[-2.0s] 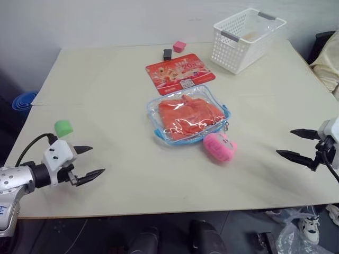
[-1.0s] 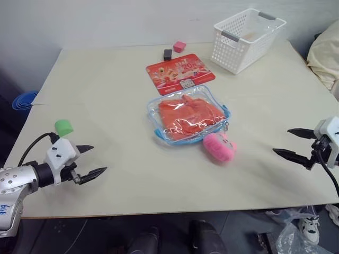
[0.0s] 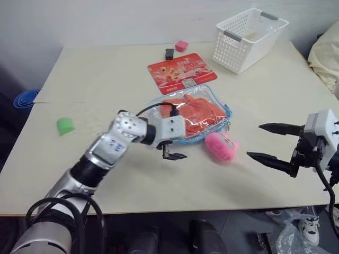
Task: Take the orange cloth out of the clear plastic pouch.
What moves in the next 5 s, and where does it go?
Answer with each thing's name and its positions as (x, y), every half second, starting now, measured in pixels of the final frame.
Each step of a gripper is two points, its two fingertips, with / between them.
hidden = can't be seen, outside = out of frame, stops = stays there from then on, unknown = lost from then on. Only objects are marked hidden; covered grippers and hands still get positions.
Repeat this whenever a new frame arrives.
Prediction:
clear plastic pouch with blue trim: (190, 114) (193, 114) (189, 116) (175, 130) (175, 133) (173, 134) (171, 134) stops
orange cloth: (191, 116) (195, 115) (190, 117) (176, 130) (175, 133) (174, 134) stops
pink plush keychain: (221, 146) (224, 146) (224, 146) (229, 159) (230, 160) (229, 161) (225, 160) (211, 169) (189, 182) (190, 182) (195, 183)
left gripper: (183, 134)/(188, 157) (186, 134)/(190, 145) (175, 138)/(176, 141) (151, 147)/(151, 152) (152, 150)/(148, 165) (145, 138)/(142, 165) (149, 138)/(146, 169) (153, 138)/(150, 169) (158, 139)/(155, 169) (176, 152)/(168, 181) (193, 168)/(180, 195)
right gripper: (258, 126)/(246, 153) (258, 123)/(244, 149) (259, 120)/(244, 147) (256, 127)/(245, 155) (255, 132)/(246, 161) (250, 146)/(239, 170) (239, 162)/(235, 169) (225, 173)/(223, 177) (203, 179)/(203, 185) (207, 169)/(206, 182) (217, 156)/(216, 178)

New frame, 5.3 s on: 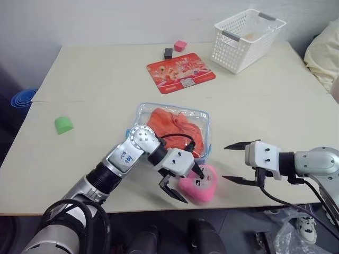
clear plastic pouch with blue trim: (170, 134) (169, 134) (168, 132) (171, 133) (181, 132) (183, 130) (184, 130) (184, 129) (183, 129) (183, 129) (193, 130)
orange cloth: (172, 135) (171, 134) (170, 132) (173, 133) (183, 132) (185, 129) (185, 129) (185, 129) (185, 129) (185, 128) (193, 130)
pink plush keychain: (199, 183) (197, 182) (194, 182) (187, 177) (185, 176) (183, 175) (185, 175) (181, 174) (176, 172) (171, 169) (128, 155)
left gripper: (203, 178)/(188, 203) (195, 179)/(187, 193) (185, 180)/(184, 183) (175, 177)/(174, 179) (151, 163)/(150, 165) (174, 152)/(171, 167) (187, 166)/(176, 185) (180, 169)/(171, 185) (172, 168)/(166, 179) (164, 167)/(162, 174) (121, 152)/(121, 160)
right gripper: (224, 148)/(221, 176) (213, 146)/(214, 164) (201, 149)/(203, 153) (205, 150)/(206, 153) (216, 148)/(217, 151) (216, 147)/(218, 149) (214, 145)/(216, 158) (216, 145)/(217, 157) (218, 146)/(219, 153) (219, 147)/(221, 149) (230, 149)/(231, 152)

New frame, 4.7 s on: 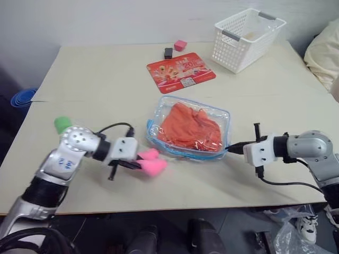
clear plastic pouch with blue trim: (190, 129) (195, 130) (189, 135) (188, 135) (188, 135) (192, 136) (195, 137) (199, 136) (200, 135) (202, 133) (200, 132)
orange cloth: (190, 128) (195, 131) (189, 135) (188, 135) (189, 135) (191, 136) (194, 136) (197, 135) (200, 134) (202, 133) (199, 130)
pink plush keychain: (150, 162) (114, 149) (99, 156) (107, 157) (115, 156) (118, 157) (120, 157) (124, 158) (127, 158) (131, 158) (136, 158)
left gripper: (145, 160)/(142, 168) (105, 146)/(108, 155) (87, 153)/(91, 161) (125, 139)/(124, 158) (161, 130)/(153, 156) (166, 136)/(161, 153) (172, 141)/(170, 150) (178, 144)/(178, 146) (183, 141)/(183, 144) (188, 139)/(188, 141) (191, 138)/(191, 140)
right gripper: (225, 148)/(227, 150) (233, 150)/(234, 152) (230, 150)/(232, 152) (231, 143)/(226, 159) (228, 134)/(217, 161) (224, 138)/(215, 161) (220, 142)/(212, 161) (213, 149)/(209, 160) (216, 143)/(208, 154) (220, 137)/(208, 147) (206, 137)/(202, 139)

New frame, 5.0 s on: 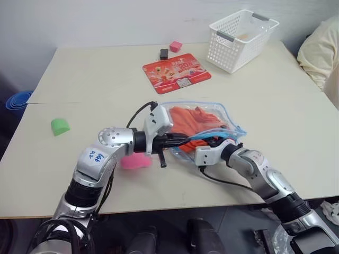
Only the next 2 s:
clear plastic pouch with blue trim: (200, 132) (207, 135) (204, 125) (197, 126) (191, 127)
orange cloth: (199, 130) (207, 141) (220, 178) (251, 152) (274, 131)
pink plush keychain: (136, 158) (151, 156) (148, 154) (142, 155) (138, 157)
left gripper: (191, 138)/(191, 140) (192, 131)/(192, 133) (175, 131)/(175, 133) (173, 138)/(173, 143) (169, 140)/(172, 152)
right gripper: (206, 137)/(202, 139) (206, 148)/(204, 150) (225, 184)/(225, 186) (255, 155)/(254, 158) (278, 129)/(273, 146)

